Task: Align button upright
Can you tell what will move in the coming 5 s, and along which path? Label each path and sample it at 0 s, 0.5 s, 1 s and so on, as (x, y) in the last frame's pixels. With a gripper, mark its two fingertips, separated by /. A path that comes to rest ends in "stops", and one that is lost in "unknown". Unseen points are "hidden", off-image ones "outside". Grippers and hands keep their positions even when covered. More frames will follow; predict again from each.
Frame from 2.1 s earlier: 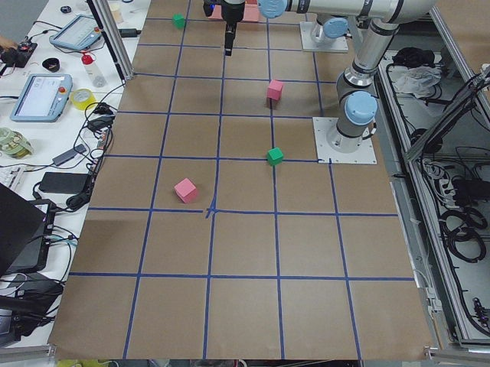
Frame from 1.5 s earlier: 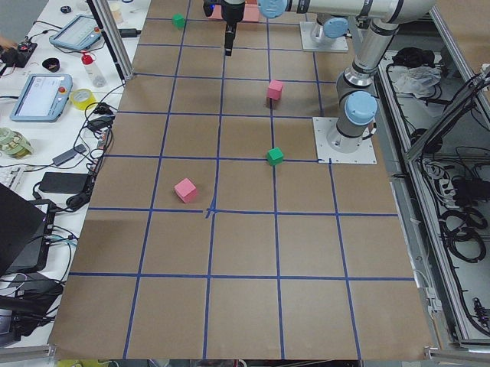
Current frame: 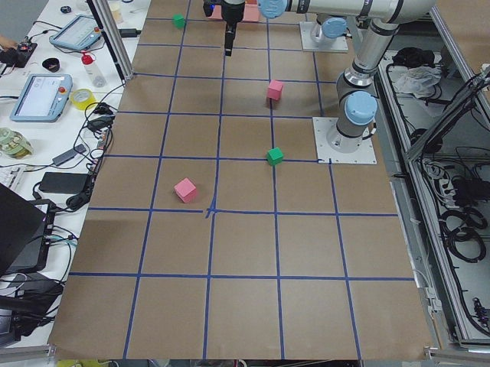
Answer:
robot's right gripper: outside outside outside outside (232, 3)/outside (232, 8)/outside (232, 11)/(234, 3) (233, 5)/(233, 5) outside outside outside

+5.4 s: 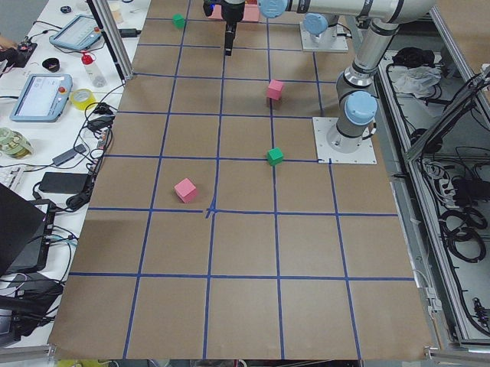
robot's right gripper: (236, 1)/outside (241, 6)/outside (244, 9)/(244, 1) (244, 9)/(244, 1) (244, 9)/(244, 1) (245, 9)/(242, 2) (245, 7)/outside (246, 8)/(241, 0) stops

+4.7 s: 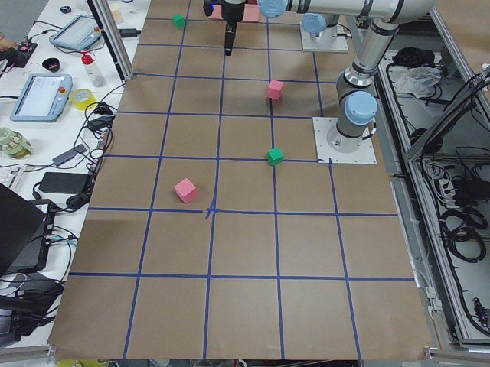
yellow-capped push button: hidden hidden hidden hidden hidden hidden hidden (208, 34) (204, 61) (204, 70) (204, 75)
robot's right gripper: (248, 9)/(243, 2) (248, 10)/(243, 4) (247, 9)/(245, 7) (244, 6)/(243, 3) outside outside (221, 2)/outside (215, 40)/(215, 36) (210, 66)/(210, 63) (209, 76)/(209, 73) (210, 79)/(209, 75)

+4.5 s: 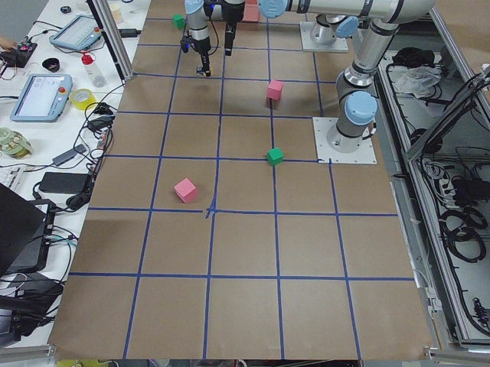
robot's left gripper: (228, 56)/(231, 41) (228, 56)/(231, 41) (228, 56)/(231, 41) (228, 56)/(231, 41) (224, 56)/(227, 41) (221, 60)/(224, 45) (213, 71)/(216, 57) (216, 79)/(218, 65) (224, 80)/(226, 66) (225, 74)/(226, 61) (221, 80)/(220, 69)
robot's right gripper: (209, 76)/(209, 73) (210, 79)/(209, 76) (209, 83)/(208, 79) (207, 77)/(205, 68) (213, 53)/(211, 43) (224, 25)/(223, 15) (225, 12)/(224, 3) outside outside outside outside

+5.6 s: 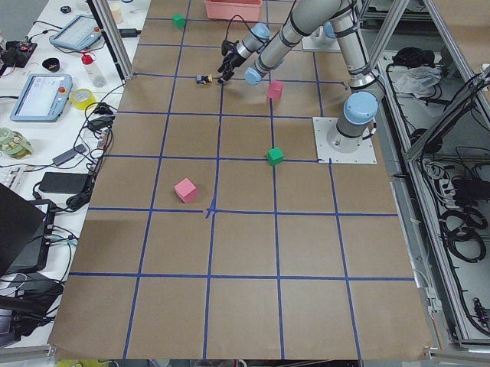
yellow-capped push button: (204, 79) (204, 79) (204, 79) (204, 79) (204, 79) (200, 77) (196, 76) (208, 73) (220, 70) hidden hidden
robot's left gripper: (219, 83)/(219, 72) (214, 86)/(214, 77) (212, 86)/(212, 77) (210, 83)/(210, 76) (210, 82)/(210, 77) (207, 79)/(208, 74) (203, 78)/(203, 72) (217, 71)/(214, 65) (227, 64)/(221, 59) stops

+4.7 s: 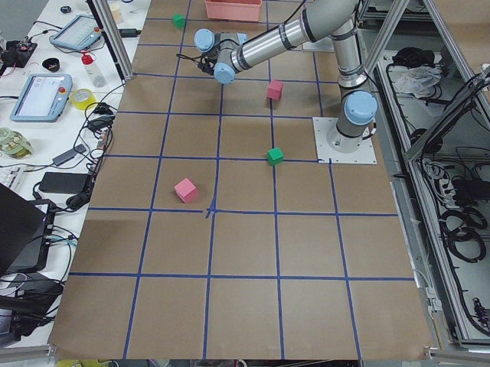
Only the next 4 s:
robot's left gripper: (227, 64)/(220, 60) (226, 67)/(220, 63) (229, 70)/(216, 62) (222, 72)/(208, 60) (218, 73)/(209, 57) (220, 65)/(217, 48) (232, 59)/(233, 43) (236, 59)/(239, 44) (236, 63)/(239, 48)

